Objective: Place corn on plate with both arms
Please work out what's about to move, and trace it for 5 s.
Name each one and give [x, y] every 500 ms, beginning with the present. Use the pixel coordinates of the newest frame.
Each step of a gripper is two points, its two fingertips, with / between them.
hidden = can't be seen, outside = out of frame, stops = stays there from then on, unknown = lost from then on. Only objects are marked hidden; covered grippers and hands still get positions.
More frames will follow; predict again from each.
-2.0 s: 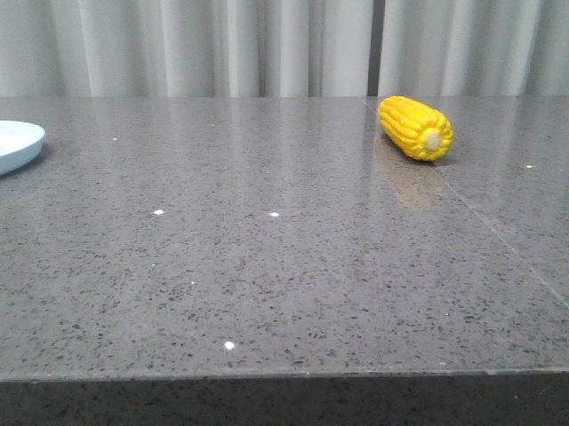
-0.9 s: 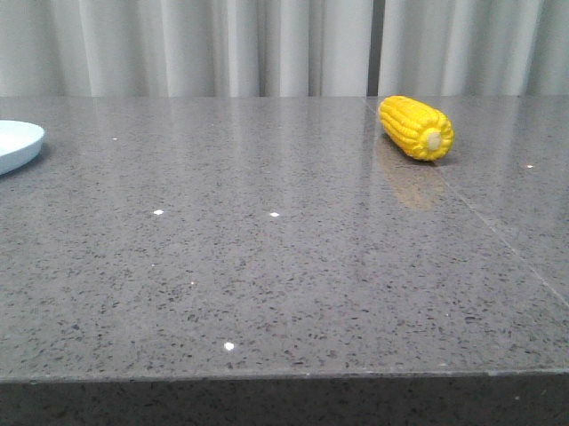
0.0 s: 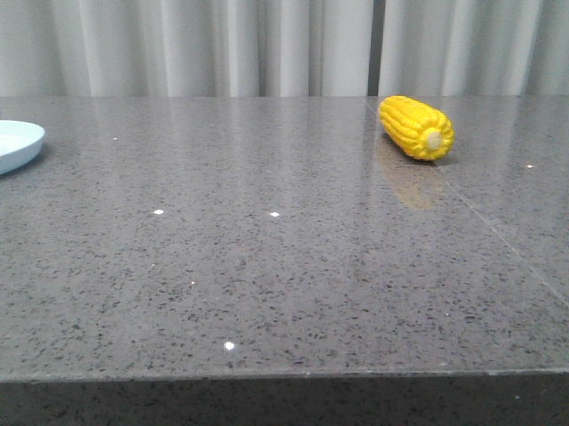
light blue plate: [18, 146] [18, 146] [18, 146] [18, 146] [18, 146] [19, 144] [26, 136] [94, 71] [160, 116] [201, 139] [224, 151]
robot's left gripper: outside outside outside outside outside outside outside outside [90, 108]/[91, 108] [133, 116]/[134, 116] [149, 120]/[150, 119]

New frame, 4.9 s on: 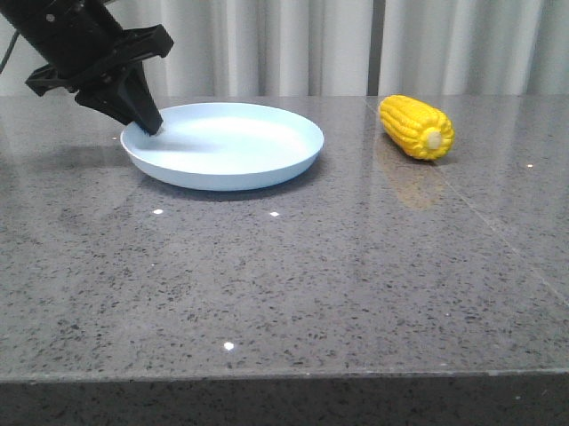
light blue plate: [222, 146] [227, 162] stops
yellow corn cob: [415, 128] [415, 128] [415, 128] [415, 128] [415, 128] [419, 127] [415, 86] [339, 13] [249, 95] [232, 134] [233, 141]
robot's left gripper: [149, 118]/[150, 118] [138, 129]/[160, 122] outside outside outside outside outside outside outside outside outside
robot's right gripper: outside outside outside outside [452, 28]/[513, 34] [398, 106]/[448, 111] [400, 106]/[435, 109] [303, 5]/[345, 14] [217, 81]/[260, 95] [210, 118]/[259, 130] [216, 65]/[281, 83]

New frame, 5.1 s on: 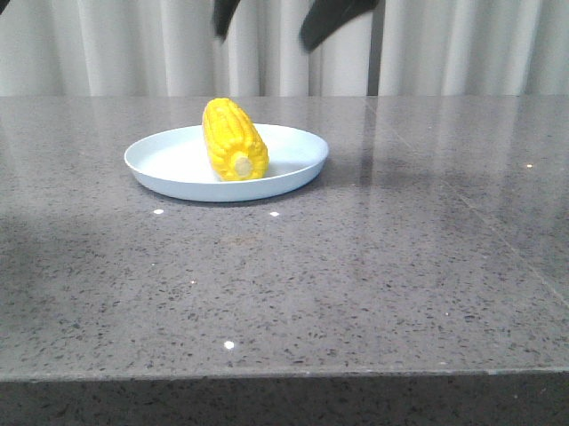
robot's right gripper: [232, 30]/[299, 47] outside outside outside outside outside outside outside outside outside outside

